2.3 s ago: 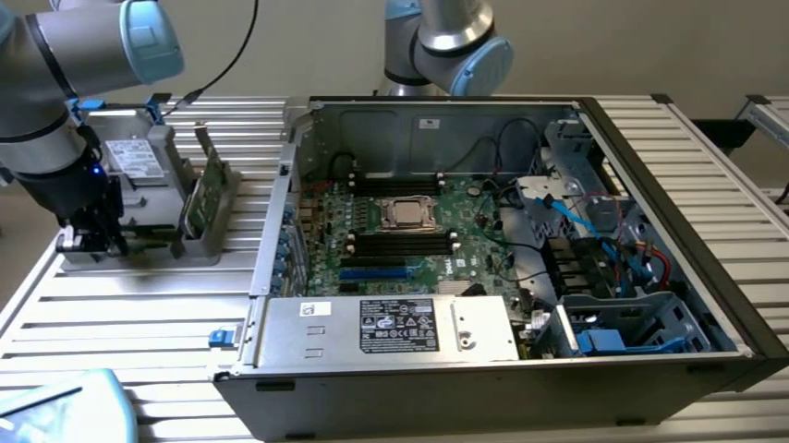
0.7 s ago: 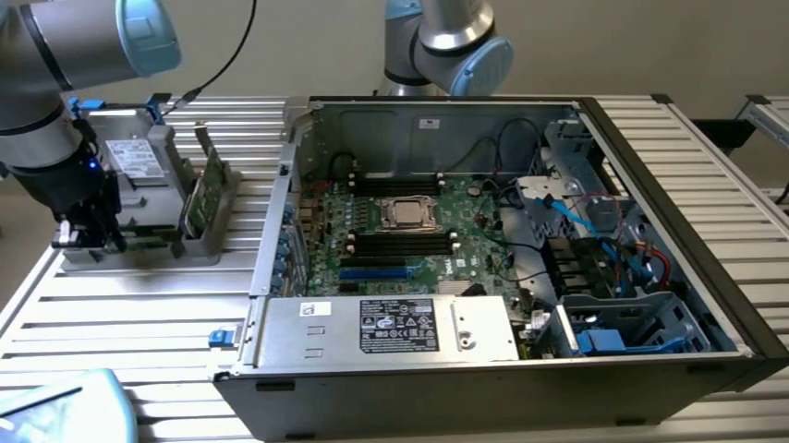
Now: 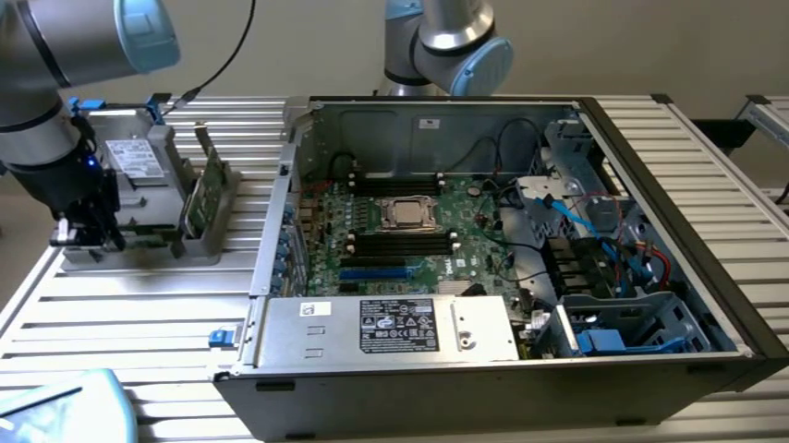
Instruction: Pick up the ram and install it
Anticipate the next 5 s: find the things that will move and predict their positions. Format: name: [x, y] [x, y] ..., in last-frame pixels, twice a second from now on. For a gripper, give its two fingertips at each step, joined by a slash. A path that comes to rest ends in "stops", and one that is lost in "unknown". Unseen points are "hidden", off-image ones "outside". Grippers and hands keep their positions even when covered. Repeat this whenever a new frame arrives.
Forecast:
green RAM stick: [115, 242] [114, 241] [113, 239] [111, 237] [109, 234] [106, 231] [101, 226] [95, 219] [87, 208] [79, 198] [71, 188]
gripper: [115, 244]/[113, 247] [114, 243]/[113, 246] [113, 242]/[112, 245] [111, 240]/[110, 243] [109, 236]/[108, 239] [107, 233]/[106, 236] [103, 228]/[102, 231] [99, 222]/[97, 225] [95, 217]/[94, 220] [87, 206]/[85, 209] [78, 193]/[76, 196]

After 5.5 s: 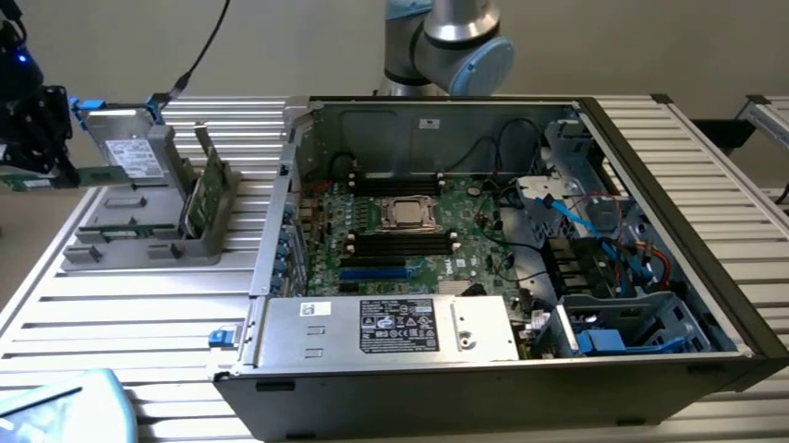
green RAM stick: [63, 177] [64, 170] [64, 162] [65, 155] [66, 146] [68, 136] [70, 126] [80, 117] [95, 108] [112, 102] [129, 96]
gripper: [68, 180]/[66, 183] [65, 169]/[63, 172] [67, 161]/[65, 164] [70, 154]/[68, 158] [75, 151]/[73, 154] [78, 145]/[76, 148] [76, 130]/[74, 133] [87, 119]/[85, 122] [103, 110]/[101, 113] [120, 104]/[118, 107] [136, 98]/[134, 102]

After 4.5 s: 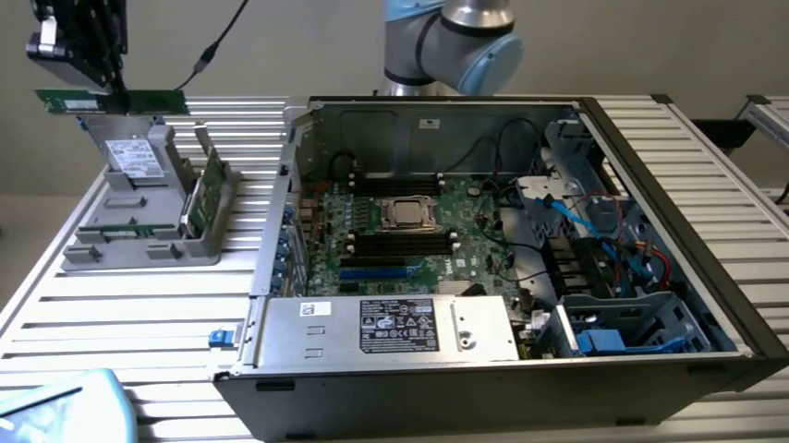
green RAM stick: [112, 102] [129, 96] [146, 90] [164, 86] [182, 81] [200, 76] [220, 73] [241, 70] [265, 69] [288, 69] [311, 68]
gripper: [120, 104]/[118, 107] [136, 98]/[134, 102] [153, 93]/[152, 96] [171, 89]/[170, 92] [189, 84]/[188, 87] [207, 80]/[206, 83] [227, 76]/[226, 79] [248, 74]/[247, 77] [269, 73]/[269, 76] [293, 72]/[292, 75] [315, 72]/[315, 75]

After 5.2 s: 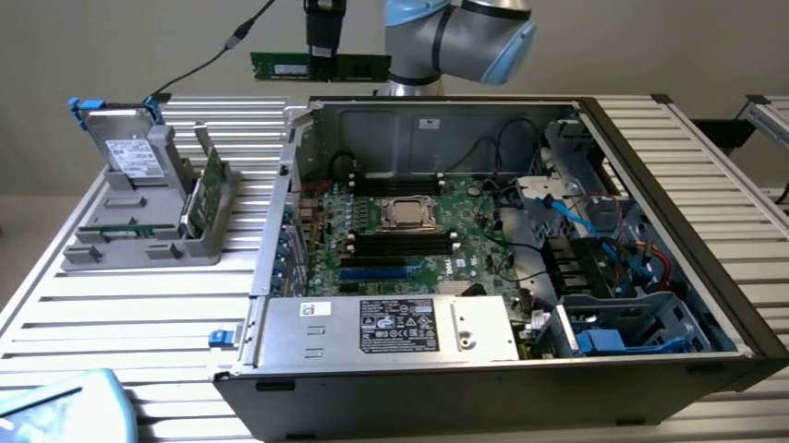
green RAM stick: [320, 68] [328, 67] [336, 66] [344, 65] [351, 64] [357, 64] [363, 64] [366, 64] [372, 64] [385, 64] [398, 66]
gripper: [325, 72]/[325, 75] [338, 71]/[338, 74] [343, 70]/[343, 73] [349, 68]/[349, 71] [349, 68]/[349, 72] [356, 69]/[356, 72] [363, 68]/[363, 71] [366, 67]/[366, 71] [369, 67]/[369, 71] [382, 67]/[382, 71] [397, 68]/[397, 71]

